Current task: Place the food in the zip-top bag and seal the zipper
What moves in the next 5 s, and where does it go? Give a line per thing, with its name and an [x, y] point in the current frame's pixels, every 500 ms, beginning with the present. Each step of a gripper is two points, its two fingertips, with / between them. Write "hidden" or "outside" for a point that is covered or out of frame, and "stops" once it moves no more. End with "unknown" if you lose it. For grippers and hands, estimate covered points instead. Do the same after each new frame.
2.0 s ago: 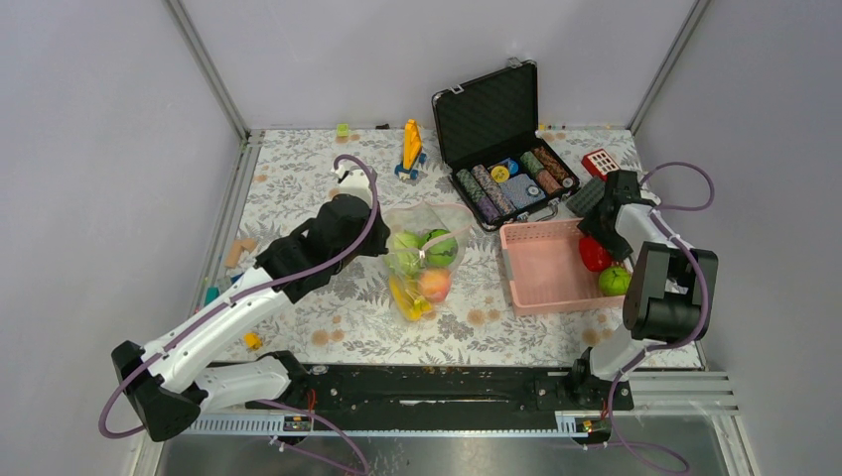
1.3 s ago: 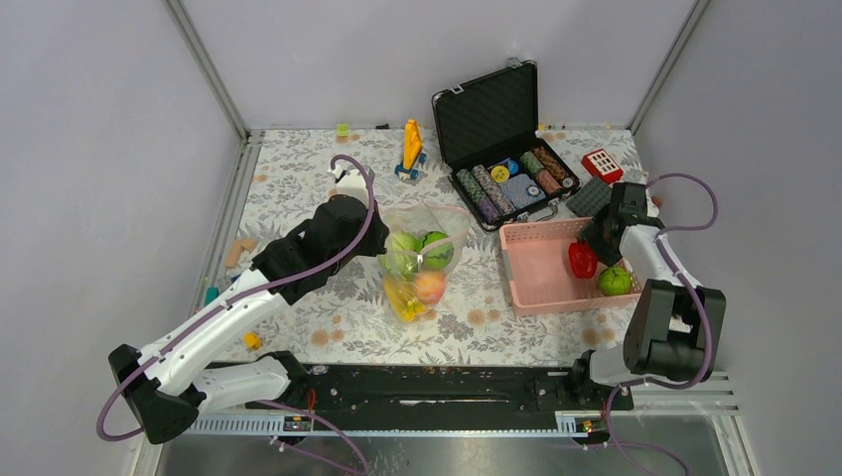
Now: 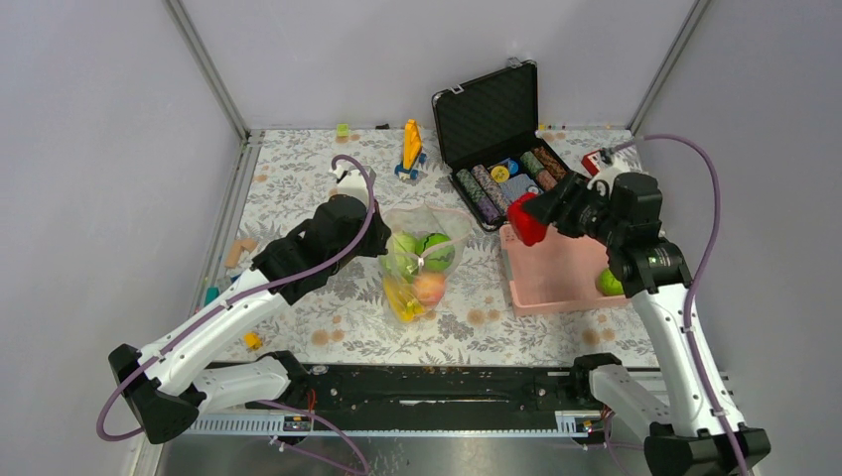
clear zip-top bag: [420, 260] [420, 261] [418, 265] [411, 267] [402, 266] [394, 262] [392, 256] stops
red bell pepper: [526, 220] [454, 216] [415, 236] [403, 264] [395, 271] [388, 272] [389, 264] stops
yellow bananas: [403, 298] [402, 298] [398, 298] [389, 297] [376, 293] [365, 289] [363, 284] stops
orange peach: [429, 287] [428, 287] [426, 288] [417, 289] [403, 291] [393, 288] [393, 281] stops
small striped watermelon: [437, 251] [437, 252] [437, 253] [431, 253] [423, 257] [414, 256] [410, 247] stops
pale green cabbage: [401, 252] [402, 253] [400, 253] [394, 252] [388, 250] [381, 245] [378, 240] stops
robot's left gripper: [388, 230]/[389, 230] [389, 230]/[389, 230] [389, 230]/[390, 230] [388, 230]/[389, 230] [383, 229]/[383, 229] [370, 228]/[371, 228] [363, 213]/[363, 213] [370, 212]/[371, 212] stops
robot's right gripper: [523, 204]/[541, 210] [445, 206]/[459, 201] [406, 213]/[422, 209] [394, 217]/[422, 208] [442, 209]/[479, 200] [544, 232]/[584, 245] [568, 247]/[610, 264] [581, 232]/[625, 248] [586, 245]/[627, 253] [588, 263]/[626, 265] [592, 278]/[627, 274]

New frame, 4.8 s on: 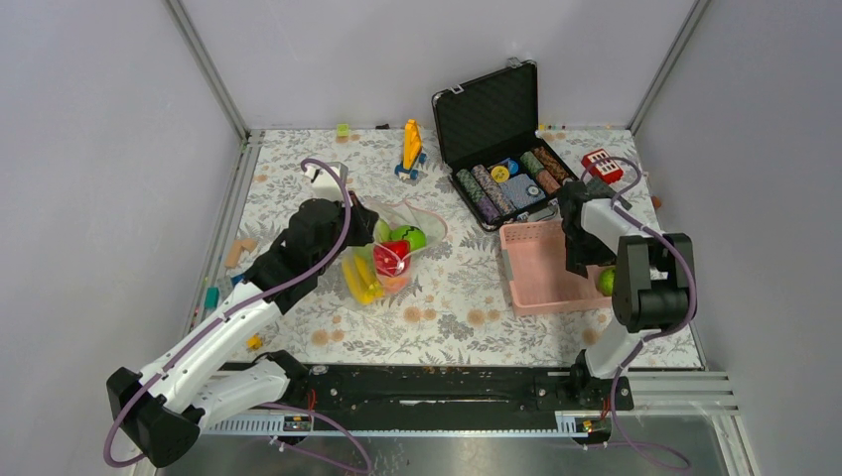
clear zip-top bag: [391, 250] [391, 250] [391, 250] [396, 251] [422, 255] [430, 258] [438, 260] [432, 263] [429, 262] [438, 259] [436, 259]
red bell pepper: [391, 258] [391, 258] [391, 258] [394, 259] [413, 267] [422, 269] [431, 270] stops
green apple: [612, 280] [606, 278] [598, 268] [598, 242] [567, 218] [517, 226] [468, 234] [458, 238] [458, 241] [473, 244] [470, 245]
yellow bananas: [362, 279] [362, 279] [362, 279] [367, 279] [395, 279] [403, 283] stops
orange peach: [393, 276] [393, 276] [393, 276] [398, 277] [420, 283] [428, 287] [437, 291] stops
small striped watermelon: [409, 241] [409, 241] [409, 241] [415, 243] [442, 253] [452, 259] [461, 264] stops
pale green cabbage: [376, 234] [376, 234] [376, 234] [382, 234] [413, 236] [421, 240] [429, 243] [428, 246] [426, 246] [435, 244] [433, 242]
robot's left gripper: [375, 213]/[376, 213] [376, 213]/[376, 213] [376, 213]/[376, 213] [379, 214]/[379, 214] [410, 220]/[411, 220] [430, 223]/[430, 223] stops
robot's right gripper: [589, 275]/[625, 273] [592, 282]/[625, 277] [586, 280]/[615, 276] [587, 242]/[618, 246] [539, 217]/[567, 221] [470, 234]/[486, 221] [436, 251]/[456, 237] [447, 241]/[474, 231] [441, 244]/[478, 230] [447, 237]/[484, 221] [482, 244]/[512, 237]

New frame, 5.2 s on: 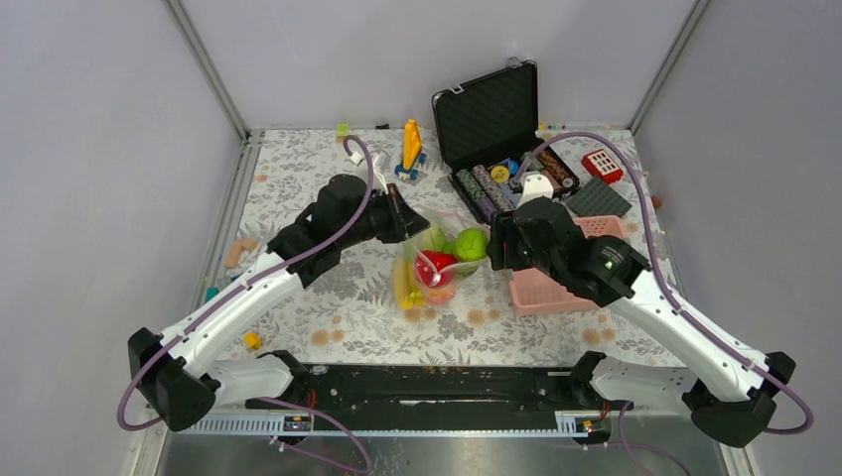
clear zip-top bag: [438, 259] [420, 259] [424, 262] [452, 245] [449, 251] [446, 258] [443, 260] [442, 254] [439, 251] [440, 254] [442, 261]
green apple: [471, 245] [457, 246] [455, 241] [450, 215] [448, 221] [447, 227] [443, 230] [433, 227] [428, 225] [437, 225] [450, 233]
yellow bananas: [408, 285] [387, 279] [395, 290] [454, 288] [444, 293] [432, 299] [428, 301] [433, 297] [432, 295] [427, 296] [422, 299]
orange peach: [438, 288] [421, 285] [429, 291] [466, 275] [460, 283] [452, 292] [449, 295] [451, 289] [450, 285] [448, 288] [444, 295]
small striped watermelon: [463, 259] [447, 256] [452, 255] [478, 244] [474, 253] [470, 262] [465, 265] [460, 255] [456, 251] [460, 256] [465, 267]
robot's left gripper: [428, 222]/[429, 222] [425, 227]/[426, 227] [423, 227]/[423, 227] [434, 215]/[435, 215] [440, 216]/[441, 216] [438, 232]/[439, 232] [415, 230]/[447, 240] [396, 254]/[424, 274] [405, 265]/[434, 289] [416, 262]/[418, 264] [424, 264]/[426, 266]
robot's right gripper: [487, 249]/[512, 244] [471, 255]/[488, 253] [473, 252]/[473, 252] [455, 222]/[455, 222] [438, 236]/[438, 236] [446, 246]/[446, 246] [451, 245]/[451, 245] [456, 234]/[456, 234] [457, 234]/[457, 234] [464, 233]/[464, 233] [467, 244]/[492, 237]

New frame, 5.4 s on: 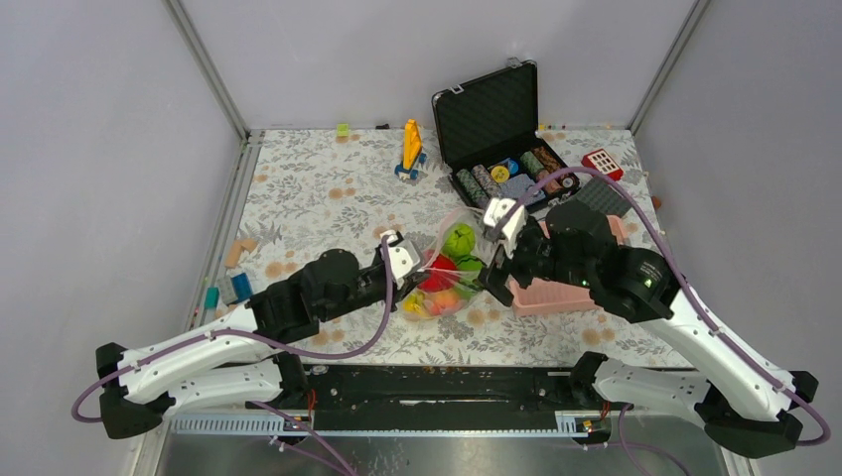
clear zip-top bag: [443, 267] [443, 273] [443, 284] stops
green apple: [459, 239] [459, 241] hidden hidden hidden hidden [445, 259] [445, 258] [447, 259] hidden hidden
small striped watermelon: [470, 275] [471, 279] [474, 283] [474, 286] stops
robot's left gripper: [428, 270]/[430, 273] [430, 276]/[431, 280] [435, 284]/[436, 288] [431, 289]/[432, 293] [421, 270]/[434, 304] [406, 248]/[422, 275] [424, 267]/[429, 281] [427, 271]/[427, 272] stops
robot's right gripper: [473, 279]/[492, 236] [457, 306]/[443, 256] [444, 289]/[431, 247] [450, 279]/[448, 274] [451, 270]/[451, 270] [452, 270]/[452, 270] [449, 268]/[449, 268] [448, 268]/[448, 268] [436, 279]/[439, 247] [423, 284]/[423, 254] [413, 276]/[414, 267]

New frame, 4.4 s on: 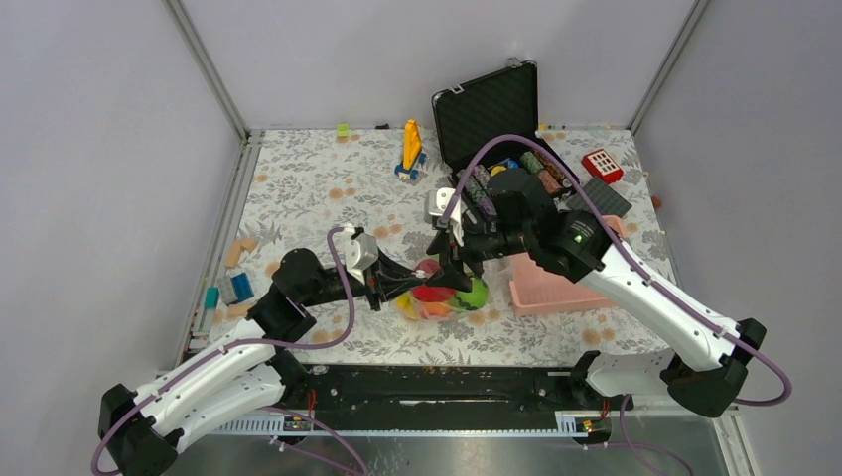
clear zip-top bag: [442, 285] [442, 285] [438, 286] [433, 286] [427, 285] [417, 278] [407, 273] [397, 271] [397, 270] [403, 250] [408, 214]
red bell pepper: [433, 281] [432, 281] [427, 281] [421, 281] [412, 279] [395, 270] [379, 262] [367, 256] [368, 255] [374, 236] [381, 207]
green apple: hidden hidden hidden hidden hidden hidden [415, 286] [403, 282] [403, 281] [410, 254] [420, 215]
yellow bananas: [410, 302] [409, 301] [405, 301] [401, 301] [397, 301] hidden hidden hidden hidden hidden [399, 258]
orange peach: [434, 305] [434, 302] [428, 304] [423, 305] [415, 304] [400, 296] [386, 288] [374, 285] [374, 284] [385, 268] [398, 238]
small striped watermelon: [471, 293] [470, 291] [464, 292] [458, 294] [451, 291] [438, 276] [428, 266] hidden hidden hidden [433, 254]
pale green cabbage: hidden hidden hidden hidden hidden hidden [427, 249] [416, 247] [415, 246] [416, 222] [416, 185]
dark red round fruit: hidden hidden hidden hidden hidden hidden [444, 292] [433, 291] [432, 290] [440, 267] [457, 234]
robot's left gripper: [427, 277]/[427, 278] [425, 273]/[425, 274] [424, 272]/[424, 272] [410, 272]/[411, 272] [398, 263]/[398, 264] [375, 249]/[376, 249] [357, 242]/[358, 242] [341, 238]/[342, 238] [345, 237]/[346, 237] [352, 224]/[353, 224] [352, 156]/[353, 156]
robot's right gripper: [425, 283]/[426, 253] [414, 282]/[415, 267] [412, 271]/[413, 267] [415, 270]/[415, 266] [428, 268]/[428, 263] [443, 260]/[444, 256] [452, 257]/[453, 253] [458, 255]/[460, 251] [460, 254]/[461, 250] [452, 229]/[454, 225] [445, 124]/[449, 121]

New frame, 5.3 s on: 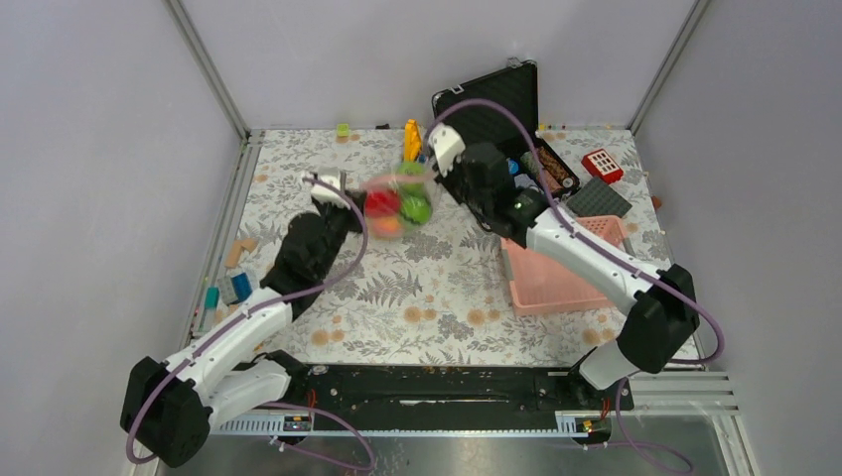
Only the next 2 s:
clear zip-top bag: [399, 204] [400, 233] [399, 256] [397, 264] [397, 264]
red bell pepper: [380, 202] [376, 244] [377, 277] [376, 289] [376, 289]
green apple: [414, 209] [413, 235] [413, 271] [412, 281] [412, 281]
yellow bananas: hidden [382, 210] [389, 222] stops
orange peach: [385, 225] [385, 229] [387, 254] [387, 263] [387, 263]
pale green cabbage: [409, 179] [408, 211] [411, 238] [409, 246] [409, 246]
dark red round fruit: hidden [428, 206] [433, 221] stops
robot's left gripper: [364, 191]/[365, 191] [348, 237]/[380, 242] [331, 260]/[362, 252] [312, 262]/[344, 248] [304, 260]/[336, 244]
robot's right gripper: [447, 174]/[450, 171] [448, 256]/[450, 253] [441, 324]/[447, 308] [462, 315]/[483, 282] [547, 258]/[587, 268]

